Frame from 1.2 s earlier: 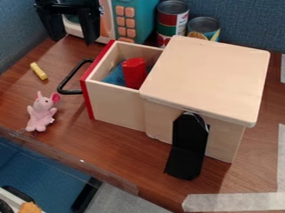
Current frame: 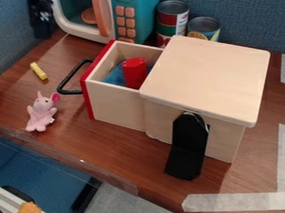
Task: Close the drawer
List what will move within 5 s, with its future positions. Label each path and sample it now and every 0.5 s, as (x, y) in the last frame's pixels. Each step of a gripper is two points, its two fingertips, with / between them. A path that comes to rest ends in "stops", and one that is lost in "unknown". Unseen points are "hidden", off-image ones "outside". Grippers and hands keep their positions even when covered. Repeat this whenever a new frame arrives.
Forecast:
wooden drawer with red front: (133, 84) (133, 84) (133, 84) (133, 84) (137, 85) (148, 88) (167, 92) (182, 95) (191, 97) stops
black robot gripper: (47, 29)/(42, 38) (59, 40)/(49, 52) (57, 48)/(40, 62) (61, 60)/(44, 74) (73, 76)/(56, 89) (85, 84)/(68, 96) (101, 89)/(84, 100) (112, 93)/(97, 106) (104, 84)/(97, 97) (72, 56)/(80, 68) (58, 42)/(76, 52)

